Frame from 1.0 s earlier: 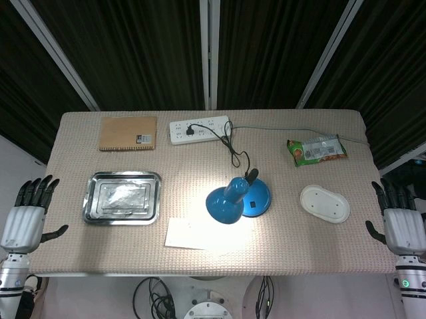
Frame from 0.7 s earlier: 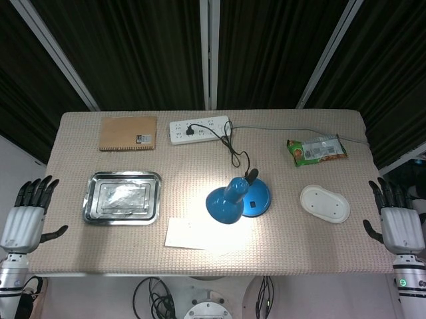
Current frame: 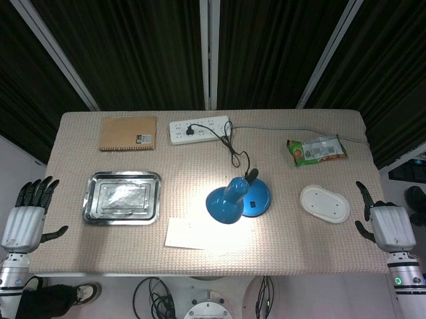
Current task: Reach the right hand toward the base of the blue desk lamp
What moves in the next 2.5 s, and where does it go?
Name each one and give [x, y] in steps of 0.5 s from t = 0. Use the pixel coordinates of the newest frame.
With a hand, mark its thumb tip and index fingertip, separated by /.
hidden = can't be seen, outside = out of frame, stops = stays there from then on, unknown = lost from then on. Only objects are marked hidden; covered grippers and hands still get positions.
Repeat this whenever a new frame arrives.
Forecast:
right robot hand: [356, 221]/[357, 181] [330, 227]/[320, 196] [284, 232]/[268, 209] [273, 227]/[258, 205] [268, 224]/[251, 202] [267, 224]/[250, 201]
human hand: outside outside outside [28, 156]/[34, 154] [47, 154]/[55, 151] [49, 164]/[58, 161]

